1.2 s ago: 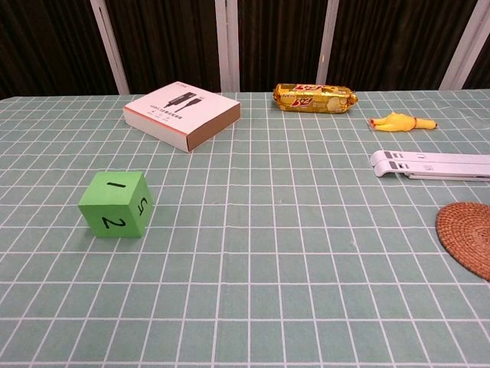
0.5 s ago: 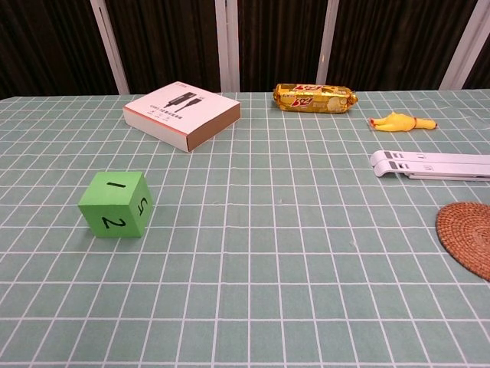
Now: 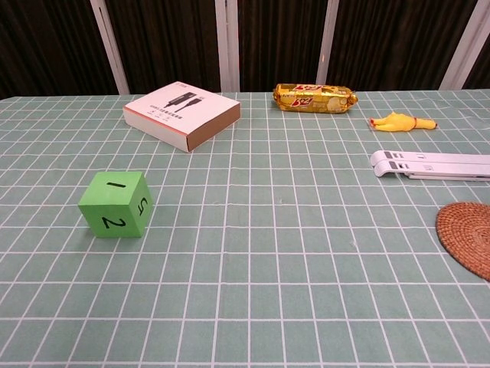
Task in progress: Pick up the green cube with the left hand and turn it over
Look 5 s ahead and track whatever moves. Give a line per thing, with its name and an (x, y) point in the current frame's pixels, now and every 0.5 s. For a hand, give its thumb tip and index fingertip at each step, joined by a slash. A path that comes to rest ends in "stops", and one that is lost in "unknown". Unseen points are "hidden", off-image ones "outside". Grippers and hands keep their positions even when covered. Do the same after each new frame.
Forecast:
green numbered cube: (116, 204) (116, 204) (116, 204) (129, 205) (148, 203) (163, 195) (174, 188) (180, 186) (177, 184) (165, 180) (159, 179)
left robot hand: outside outside (17, 214)/(45, 201) (54, 234)/(97, 221) (93, 235)/(134, 222) (128, 217)/(164, 203) (157, 200)/(188, 187) (174, 194)/(201, 180) (177, 186)/(200, 173) (164, 177)/(186, 163) (170, 151)/(195, 135)

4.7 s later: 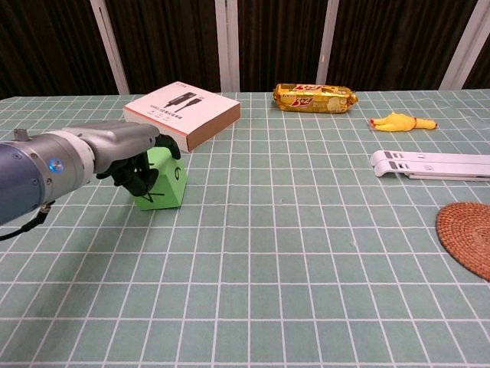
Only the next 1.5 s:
left robot hand: (156, 172)/(178, 158) (180, 138)/(206, 120) outside outside

